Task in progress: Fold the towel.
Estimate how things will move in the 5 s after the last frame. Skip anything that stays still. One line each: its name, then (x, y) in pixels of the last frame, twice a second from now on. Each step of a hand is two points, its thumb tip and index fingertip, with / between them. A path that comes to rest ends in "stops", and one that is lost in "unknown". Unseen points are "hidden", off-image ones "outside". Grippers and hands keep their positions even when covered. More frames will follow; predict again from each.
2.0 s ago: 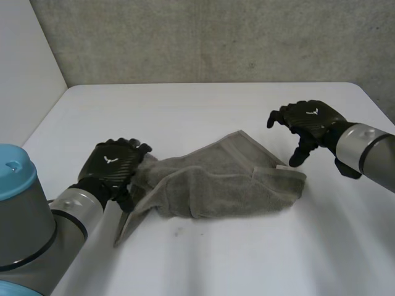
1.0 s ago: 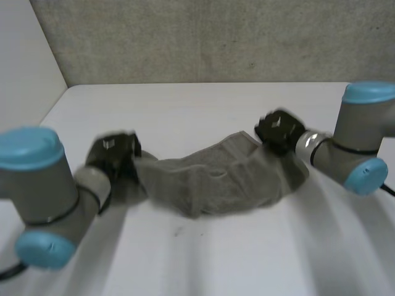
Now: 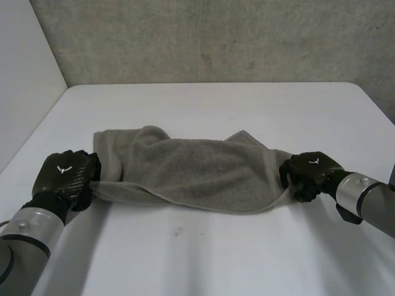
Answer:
gray towel: (189, 172) (187, 174) (179, 167) (183, 146) (192, 134) (201, 162) (199, 150) (199, 106) (199, 61) (200, 40) (208, 108)
left robot hand: (88, 195)/(96, 179) (78, 189)/(85, 176) (81, 180)/(87, 167) (90, 156)/(97, 143) (100, 148)/(107, 135) (104, 207)/(111, 195) (95, 198)/(99, 185) (80, 133)/(84, 122) (65, 67)/(68, 59) (56, 29)/(60, 22) (70, 102)/(78, 91)
right robot hand: (296, 195)/(285, 186) (292, 201)/(277, 186) (290, 175)/(277, 161) (291, 154)/(281, 142) (300, 149)/(291, 138) (332, 182)/(322, 172) (341, 172)/(331, 161) (351, 116)/(342, 106) (361, 59)/(353, 51) (369, 28)/(360, 21) (363, 98)/(351, 88)

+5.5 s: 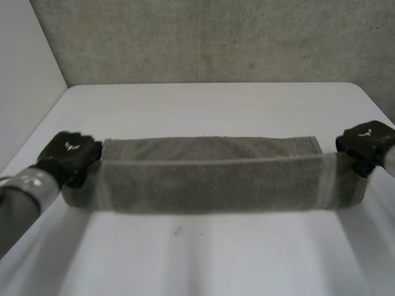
gray towel: (215, 176) (219, 155) (215, 163) (215, 163) (244, 166) (251, 165) (233, 173) (233, 175) (208, 170) (203, 178) (203, 179)
left robot hand: (84, 175)/(97, 160) (111, 137)/(119, 123) (112, 150)/(125, 98) (117, 175)/(124, 120) (119, 187)/(124, 130) (118, 186)/(122, 129) (119, 185)/(124, 126) (146, 168)/(154, 105) (143, 169)/(150, 105) (163, 149)/(169, 84) (174, 193)/(175, 138)
right robot hand: (357, 169)/(342, 155) (327, 134)/(316, 118) (332, 160)/(314, 112) (330, 177)/(318, 150) outside (247, 136)/(226, 117) (197, 205)/(173, 173) (294, 200)/(284, 187) (195, 184)/(181, 163) (220, 166)/(198, 109) (236, 195)/(217, 149)

